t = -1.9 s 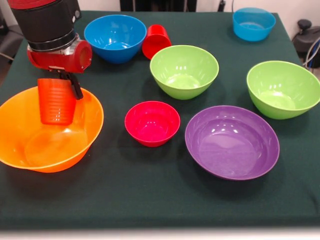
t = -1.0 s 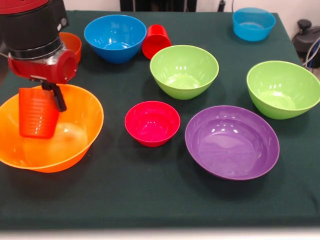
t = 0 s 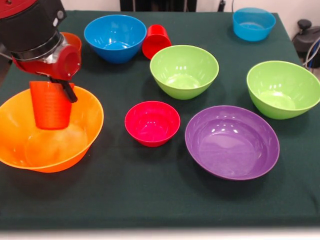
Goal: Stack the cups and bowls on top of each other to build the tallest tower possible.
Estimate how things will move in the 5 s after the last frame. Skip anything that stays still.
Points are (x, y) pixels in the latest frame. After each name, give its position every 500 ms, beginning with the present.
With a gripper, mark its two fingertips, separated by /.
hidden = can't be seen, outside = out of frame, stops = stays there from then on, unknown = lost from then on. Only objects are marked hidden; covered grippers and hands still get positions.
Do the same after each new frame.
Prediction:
orange ribbed cup: (51, 104) (71, 109) (77, 112) (76, 110) (67, 111) (56, 115) (49, 119) (47, 118) (49, 117) (49, 118) (47, 120)
robot gripper: (66, 98)/(74, 101) (85, 103)/(93, 105) (90, 106)/(98, 108) (89, 104)/(97, 107) (81, 105)/(88, 108) (70, 110)/(77, 113) (62, 115)/(69, 118) (60, 114)/(67, 117) (62, 113)/(69, 116) (62, 114)/(70, 117) (59, 116)/(68, 120)

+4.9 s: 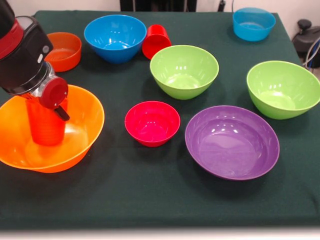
orange ribbed cup: (47, 120) (48, 122) (47, 122) (48, 121) (53, 121) (63, 125) (68, 128) (66, 128) (51, 125) (26, 122) (16, 121)
large orange bowl: (50, 129) (50, 129) (50, 129) (50, 129) (50, 129) (50, 129) (50, 129) (50, 129) (50, 129) (47, 128) (41, 127)
robot gripper: (59, 116)/(67, 119) (50, 111)/(73, 122) (50, 110)/(73, 122) (48, 109)/(71, 122) (50, 111)/(73, 123) (63, 114)/(86, 126) (76, 120)/(90, 126) (80, 122)/(87, 126) (65, 121)/(72, 125) (39, 119)/(47, 122) (29, 119)/(37, 122)

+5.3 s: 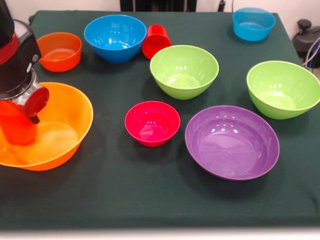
orange ribbed cup: (15, 121) (19, 122) (23, 123) (28, 124) (33, 125) (34, 125) (34, 125) (34, 125) (34, 125) (37, 132) (37, 133)
robot gripper: (29, 119)/(37, 122) (33, 120)/(40, 123) (37, 121)/(45, 124) (42, 122)/(50, 126) (48, 123)/(55, 127) (49, 124)/(56, 127) (49, 124)/(57, 127) (50, 124)/(57, 127) (50, 124)/(58, 127) (43, 120)/(65, 130) (42, 119)/(66, 131)

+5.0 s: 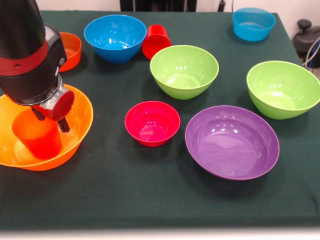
robot gripper: (42, 119)/(66, 131) (39, 118)/(63, 130) (18, 101)/(44, 115) (9, 84)/(37, 98) (19, 74)/(49, 88) (49, 77)/(80, 87) (61, 77)/(89, 85) (56, 87)/(84, 97) (48, 101)/(75, 112) (47, 101)/(75, 112) (42, 97)/(70, 108)

